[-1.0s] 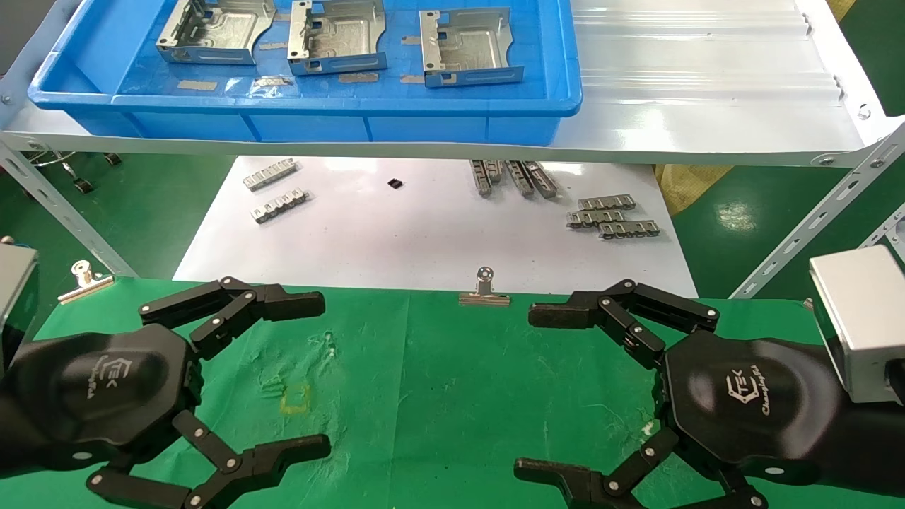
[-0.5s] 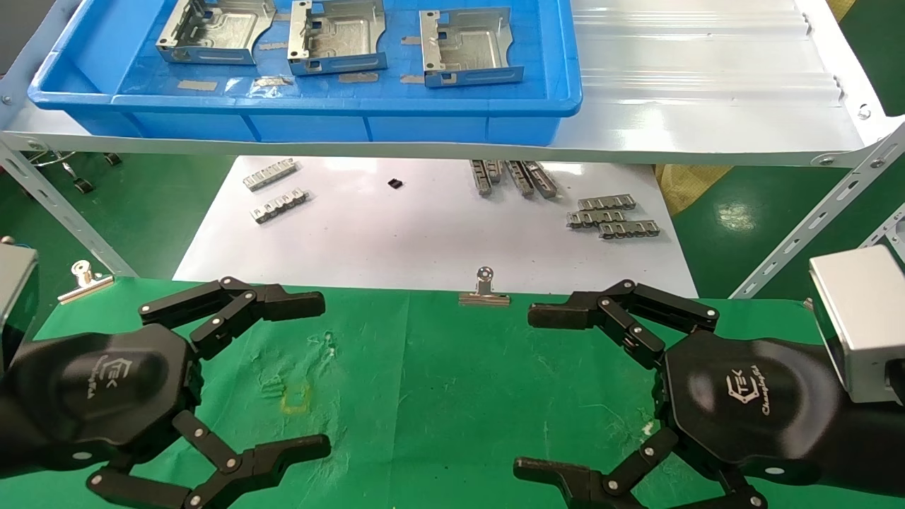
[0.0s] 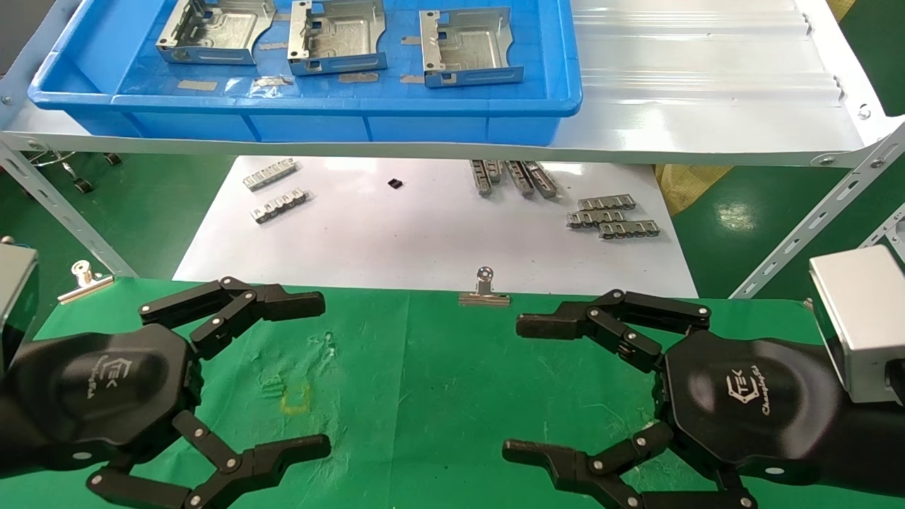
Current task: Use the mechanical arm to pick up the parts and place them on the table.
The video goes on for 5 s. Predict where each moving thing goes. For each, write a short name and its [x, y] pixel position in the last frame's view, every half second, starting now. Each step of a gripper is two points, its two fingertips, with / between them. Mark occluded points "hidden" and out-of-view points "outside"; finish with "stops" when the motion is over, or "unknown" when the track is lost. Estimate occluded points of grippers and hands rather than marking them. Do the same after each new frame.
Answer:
robot's left gripper: [343, 431]/[336, 314] [343, 431]/[336, 314] [347, 407]/[338, 295] [389, 157]/[356, 101] outside [355, 8]/outside [340, 33]/[290, 5] [338, 31]/[290, 10] [337, 24]/[306, 12] outside outside
robot's right gripper: [594, 430]/[590, 325] [580, 403]/[579, 344] [574, 380]/[574, 364] [574, 374]/[574, 368] [574, 374]/[574, 368] [574, 374]/[574, 368] [574, 374]/[574, 368] [574, 374]/[574, 368] [575, 384]/[574, 360] [582, 409]/[581, 339] [597, 434]/[592, 323]

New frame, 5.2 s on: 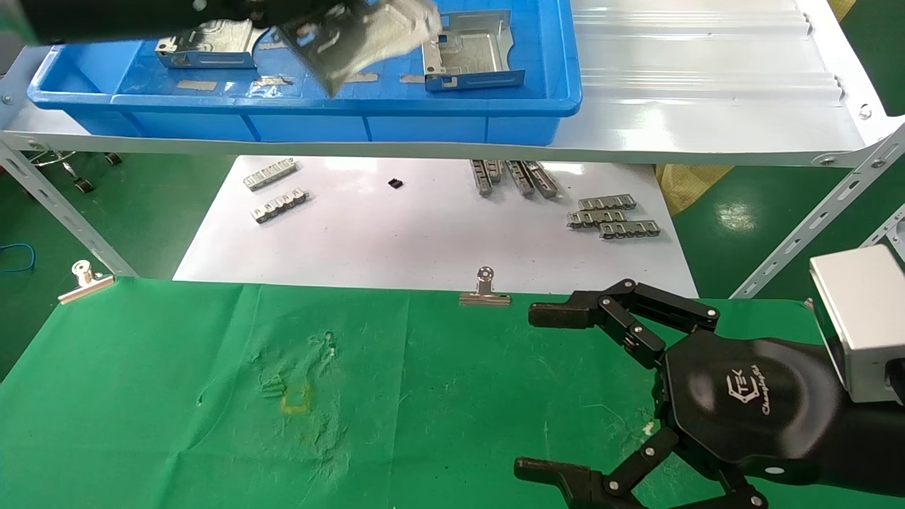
silver metal bracket: [356, 33] [315, 153] [297, 284] [279, 415] [288, 422] [303, 407] stops
robot's left gripper: outside [350, 97]/[347, 85] [311, 344]/[312, 332] [315, 399]/[317, 388] [327, 383]/[329, 372] [340, 365]/[342, 346] [337, 342]/[330, 299] [335, 339]/[321, 280] [349, 344]/[333, 277] [356, 355]/[341, 278] [355, 385]/[344, 291]

